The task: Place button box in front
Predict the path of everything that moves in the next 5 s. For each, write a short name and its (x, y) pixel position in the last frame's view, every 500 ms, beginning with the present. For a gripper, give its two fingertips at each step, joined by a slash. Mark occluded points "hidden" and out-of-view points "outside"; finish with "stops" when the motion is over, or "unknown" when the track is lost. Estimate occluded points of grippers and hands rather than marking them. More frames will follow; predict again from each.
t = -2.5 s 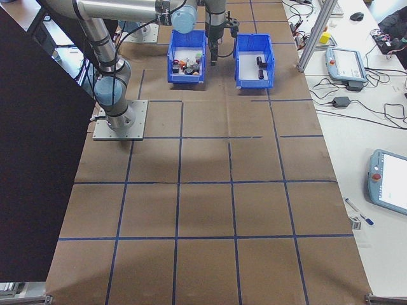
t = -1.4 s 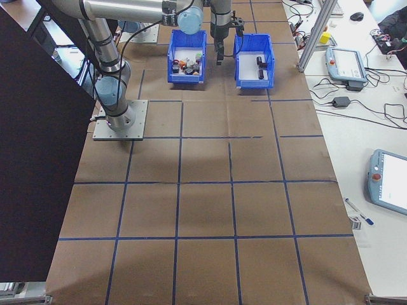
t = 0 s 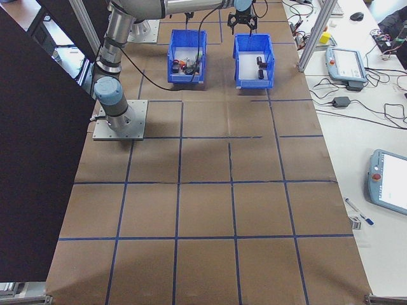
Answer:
blue bin with colored buttons: (187, 57) (187, 57) (187, 57) (187, 57) (186, 57) (194, 53) (205, 47) (216, 41) (228, 46) (242, 54) (248, 59)
blue bin with black parts: (254, 61) (254, 61) (254, 61) (254, 61) (254, 61) (260, 65) (268, 70) (276, 75) (262, 85) (241, 97) (227, 102)
right gripper: (233, 34)/(251, 34) (231, 39)/(249, 40) (230, 45)/(247, 46) (230, 49)/(244, 51) (235, 49)/(241, 49) (241, 52)/(244, 52) (247, 57)/(251, 57) (254, 62)/(257, 62) (239, 72)/(242, 72) (218, 84)/(221, 84) (203, 89)/(206, 89)
left gripper: (186, 28)/(189, 22) (179, 33)/(186, 29) (171, 38)/(183, 37) (164, 43)/(179, 44) (168, 47)/(174, 47) (176, 44)/(179, 44) (186, 37)/(190, 37) (196, 31)/(200, 31) (209, 36)/(213, 36) (223, 44)/(227, 44) (231, 50)/(234, 50)

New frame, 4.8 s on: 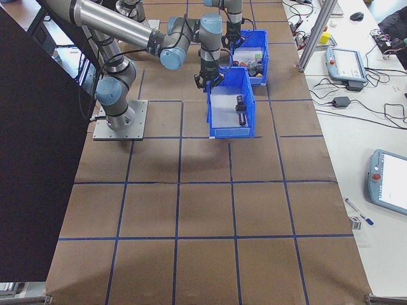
blue bin with black parts: (231, 103) (223, 101) (215, 100) (210, 99) (205, 96) (201, 89) (197, 81) (195, 71) stops
right gripper: (207, 90)/(211, 90) (198, 88)/(202, 88) (191, 87)/(194, 87) (185, 86)/(189, 86) (181, 82)/(185, 82) (178, 76)/(182, 76) (176, 69)/(179, 69) (173, 59)/(177, 59) (174, 57)/(178, 57) (175, 57)/(179, 57) (177, 56)/(182, 57)
left gripper: (231, 49)/(235, 49) (230, 51)/(234, 51) (229, 49)/(234, 50) (225, 36)/(238, 38) outside outside outside outside outside outside outside

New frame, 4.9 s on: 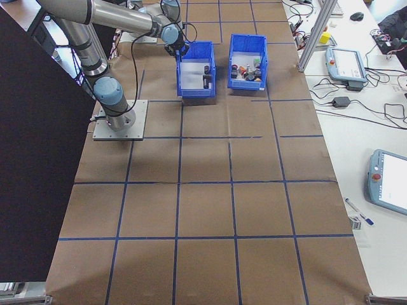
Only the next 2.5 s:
right gripper: (176, 57)/(180, 57) (182, 53)/(191, 55) (187, 49)/(202, 53) (196, 48)/(210, 53) (208, 51)/(214, 57) (216, 53)/(216, 59)

